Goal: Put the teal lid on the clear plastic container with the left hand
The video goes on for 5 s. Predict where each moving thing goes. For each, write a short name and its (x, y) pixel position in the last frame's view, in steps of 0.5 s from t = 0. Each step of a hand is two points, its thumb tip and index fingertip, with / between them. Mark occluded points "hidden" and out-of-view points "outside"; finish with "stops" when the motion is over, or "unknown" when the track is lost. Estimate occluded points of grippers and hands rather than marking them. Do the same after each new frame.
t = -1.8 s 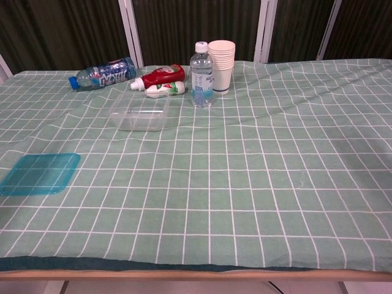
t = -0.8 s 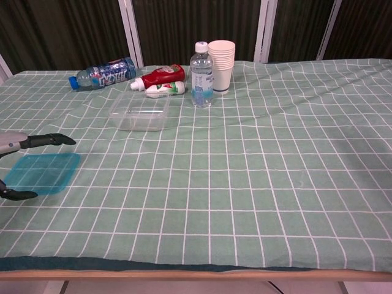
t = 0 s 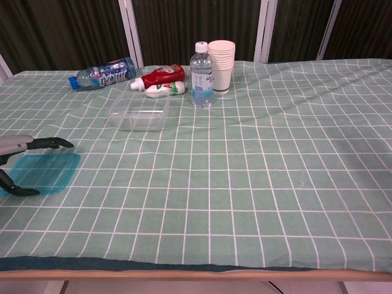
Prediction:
teal plastic lid: (40, 173) (39, 173) (38, 173) (34, 172) (37, 140) (71, 117) (112, 97) (130, 98) (135, 101) stops
left robot hand: (39, 193)/(73, 146) (39, 195)/(72, 151) (38, 195)/(70, 151) (35, 193)/(67, 146) (40, 161)/(69, 123) (75, 136)/(100, 105) (116, 113)/(137, 88) (135, 113)/(154, 90) (141, 115)/(159, 94) stops

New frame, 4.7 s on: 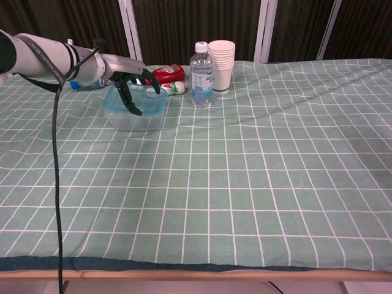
teal plastic lid: (135, 99) (133, 100) (131, 102) stops
left robot hand: (141, 114)/(159, 93) (139, 115)/(157, 94) (137, 116)/(155, 95) (136, 118)/(153, 97) (136, 119)/(154, 92) (133, 119)/(153, 90) (131, 120)/(153, 88) (133, 116)/(155, 83) (131, 121)/(157, 84) (126, 123)/(150, 87) (128, 126)/(151, 91)

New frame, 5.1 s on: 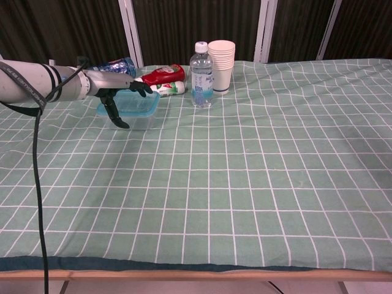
left robot hand: (129, 127)/(152, 92) (129, 129)/(153, 93) (132, 124)/(156, 87) (132, 120)/(157, 80) (118, 126)/(145, 86) (103, 128)/(129, 88) (100, 129)/(126, 91) (102, 132)/(127, 93) (102, 134)/(127, 95) stops

